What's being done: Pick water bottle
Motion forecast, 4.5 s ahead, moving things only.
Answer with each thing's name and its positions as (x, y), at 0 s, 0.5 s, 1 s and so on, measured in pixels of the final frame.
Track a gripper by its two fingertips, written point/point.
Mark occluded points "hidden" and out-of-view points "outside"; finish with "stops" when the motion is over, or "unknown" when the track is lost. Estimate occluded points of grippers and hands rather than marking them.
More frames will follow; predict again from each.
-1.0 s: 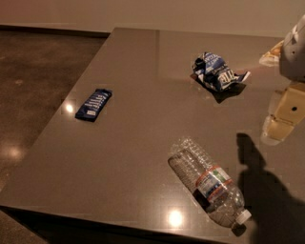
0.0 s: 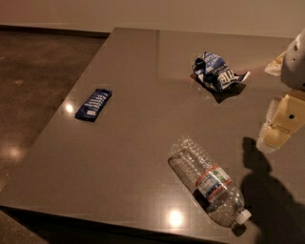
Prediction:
clear plastic water bottle: (210, 181) (210, 181) (210, 181) (210, 181) (210, 181) (209, 179) (208, 173) (205, 162) (206, 142) (210, 124)
robot gripper: (264, 149)/(267, 71) (254, 168)/(259, 88) (241, 188)/(247, 107) (229, 204)/(236, 123) (218, 216)/(229, 139) (211, 218)/(222, 154) (210, 202)/(217, 167) (211, 186)/(217, 157) (216, 163)/(220, 135) (220, 145)/(224, 117)

